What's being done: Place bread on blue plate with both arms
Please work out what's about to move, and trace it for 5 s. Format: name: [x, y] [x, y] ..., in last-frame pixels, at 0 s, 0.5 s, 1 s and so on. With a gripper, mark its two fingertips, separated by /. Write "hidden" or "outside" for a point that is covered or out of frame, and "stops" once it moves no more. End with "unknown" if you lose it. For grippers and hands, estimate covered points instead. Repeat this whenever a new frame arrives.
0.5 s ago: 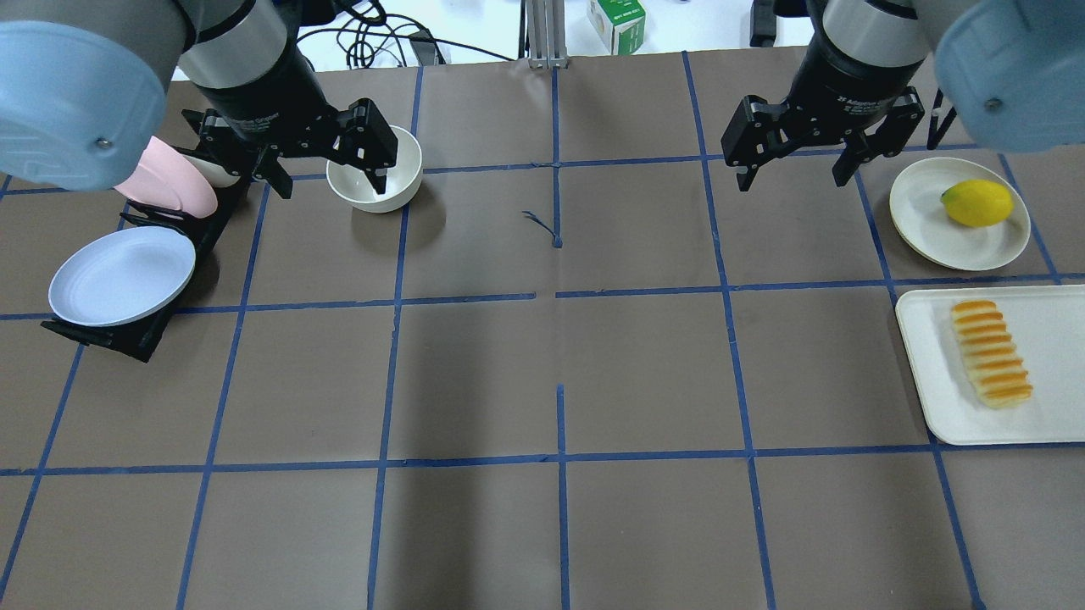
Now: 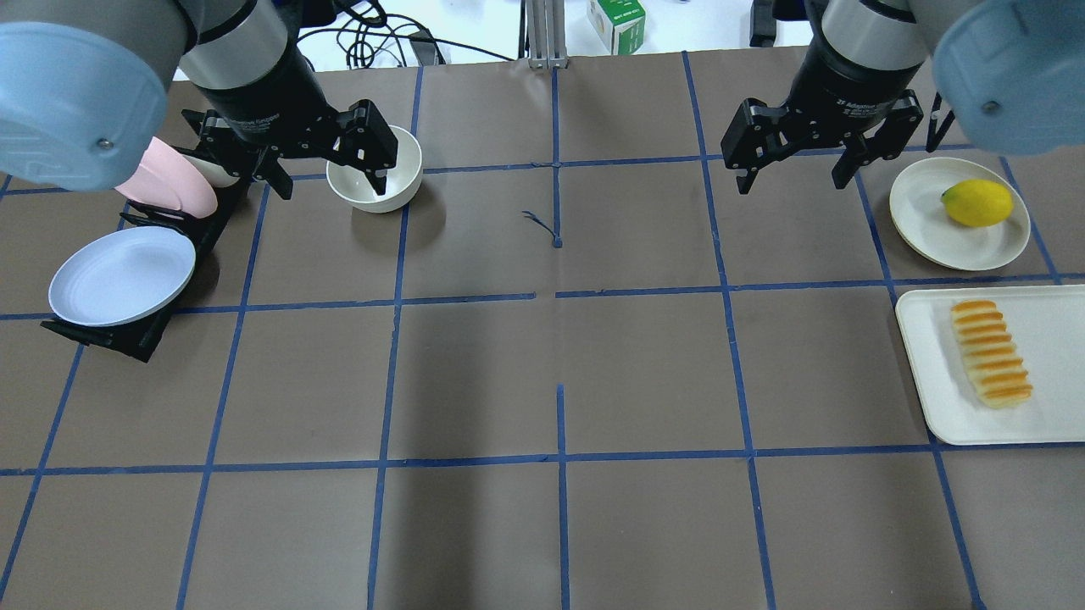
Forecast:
blue plate: [122, 276] [122, 276] [122, 276] [122, 276] [122, 276] [122, 276] [122, 276] [127, 275] [137, 271] [147, 268] [255, 269]
ridged golden bread: [992, 352] [992, 352] [992, 352] [992, 352] [992, 352] [992, 352] [992, 352] [992, 350] [994, 344] [995, 338] [994, 328]
robot's left gripper: [295, 192]/[380, 188] [260, 185]/[346, 176] [99, 191]/[182, 160] outside/[56, 202] outside/[54, 238] [31, 311]/[73, 279] [47, 312]/[69, 294] [55, 304]/[55, 304] [41, 309]/[41, 309] [61, 304]/[61, 304] [183, 253]/[183, 253]
robot's right gripper: [744, 188]/[832, 184] [745, 190]/[833, 186] [776, 188]/[863, 182] [864, 222]/[945, 215] [961, 283]/[1033, 276] [976, 328]/[1039, 320] [963, 348]/[1022, 345] [958, 348]/[1012, 349] [976, 346]/[988, 346] [982, 337]/[992, 336] [980, 333]/[990, 333]

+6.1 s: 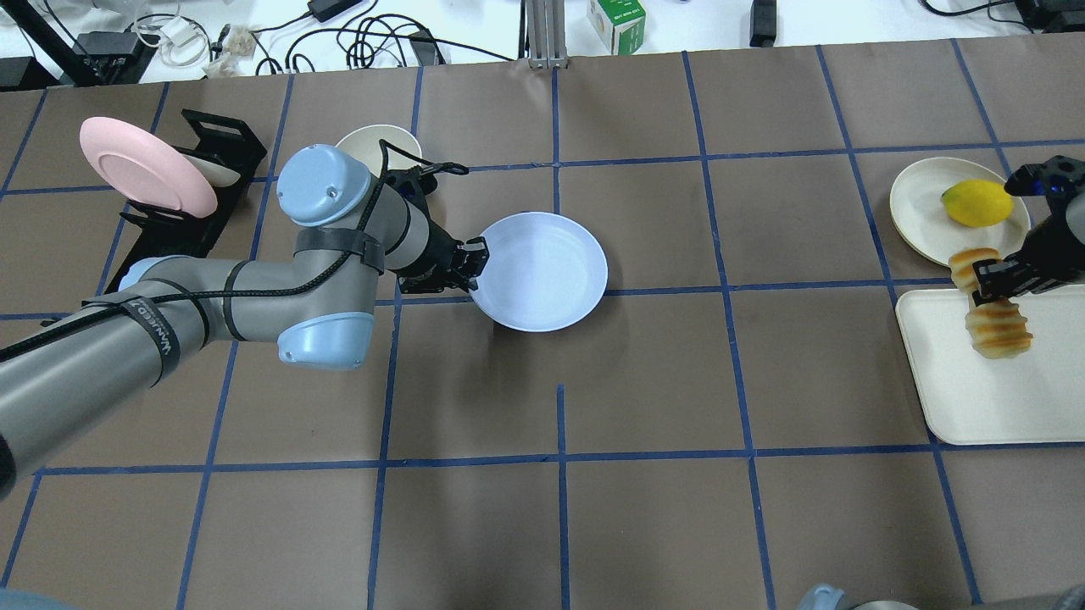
blue plate: [537, 271] [550, 290] stops
ridged golden bread: [990, 303] [937, 266] [732, 261] [647, 271] [566, 295] [556, 305] stops
robot's left gripper: [473, 284]/[473, 284] [490, 299]/[490, 299] [435, 255]/[489, 237] [352, 227]/[427, 212] [305, 230]/[390, 220] [299, 230]/[385, 219] [298, 223]/[383, 213] [308, 201]/[391, 189] stops
robot's right gripper: [978, 300]/[985, 300] [880, 255]/[888, 255] [717, 254]/[724, 254] [595, 275]/[602, 276] [547, 302]/[557, 303] [523, 281]/[578, 290] [579, 215]/[644, 219] [687, 169]/[761, 169] [708, 174]/[789, 175] [727, 160]/[812, 160] [731, 159]/[816, 160]

